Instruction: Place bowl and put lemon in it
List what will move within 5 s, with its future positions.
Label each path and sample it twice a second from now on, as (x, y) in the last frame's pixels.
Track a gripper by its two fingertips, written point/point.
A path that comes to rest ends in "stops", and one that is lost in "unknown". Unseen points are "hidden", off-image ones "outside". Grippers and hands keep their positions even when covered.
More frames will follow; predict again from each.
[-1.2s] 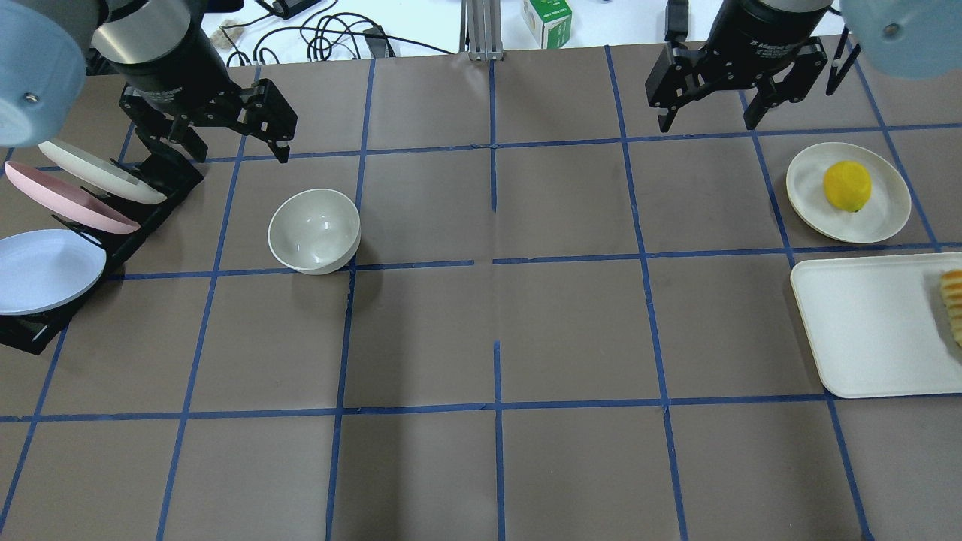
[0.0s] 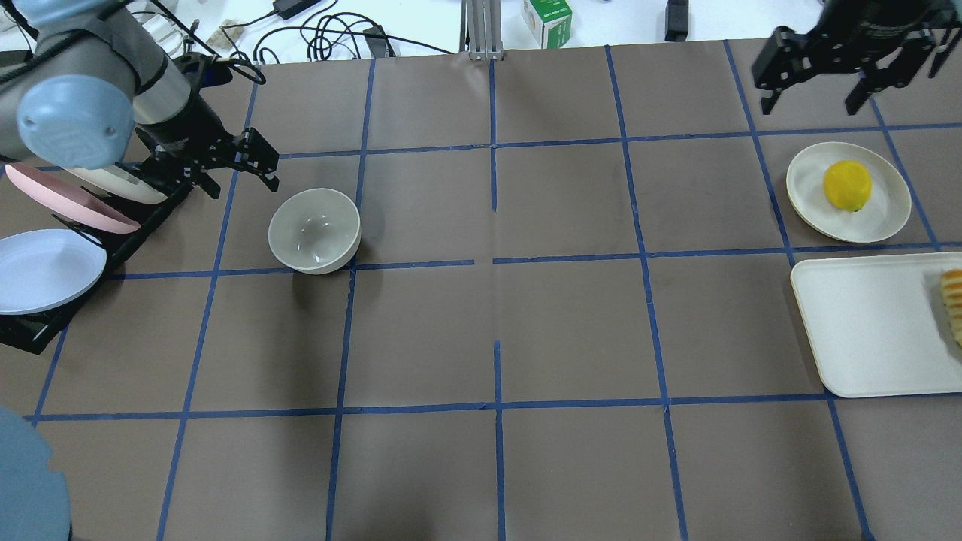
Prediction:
white bowl: (314, 231) (314, 231) (314, 231) (318, 224) (361, 212) (440, 213) (489, 228) stops
yellow lemon: (848, 186) (848, 186) (848, 186) (848, 186) (849, 186) (873, 169) (916, 141) (870, 136) (627, 158) (549, 190) (498, 219)
robot's left gripper: (224, 196)/(277, 189) (254, 232)/(302, 226) (272, 242)/(301, 238) (286, 233)/(286, 233) (319, 223)/(319, 223) (418, 229)/(418, 229) (456, 239)/(456, 239) (407, 204)/(452, 195) (313, 186)/(373, 184) (227, 183)/(298, 181) (209, 183)/(284, 179)
robot's right gripper: (776, 108)/(855, 109) (879, 126)/(949, 119) (869, 147)/(927, 136) (833, 183)/(882, 172) (832, 192)/(868, 184) (861, 169)/(897, 162) (902, 143)/(947, 138) (790, 137)/(835, 133) (603, 159)/(648, 158) (497, 198)/(539, 198) (480, 220)/(518, 219)

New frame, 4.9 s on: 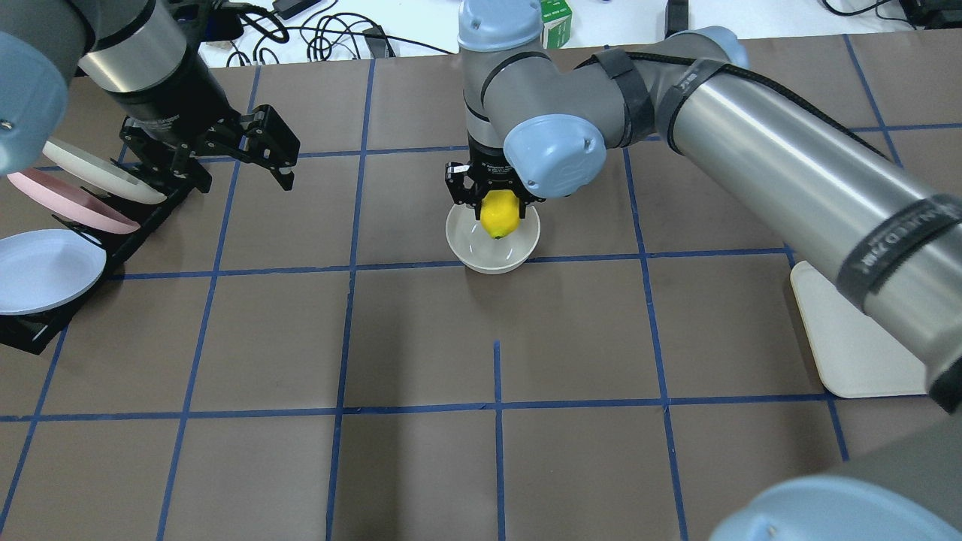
yellow lemon: (499, 213) (496, 231) (498, 239) (509, 238) stops
robot's left gripper: (212, 185)/(287, 182) (203, 182)/(279, 179) (203, 183)/(278, 181) (199, 179)/(275, 176) stops
robot's right gripper: (482, 216)/(521, 215) (481, 233)/(517, 232) (479, 236)/(518, 236) (470, 202)/(530, 201) (488, 174)/(563, 174) (585, 144)/(663, 146) (646, 140)/(726, 138) (647, 146)/(727, 144) stops

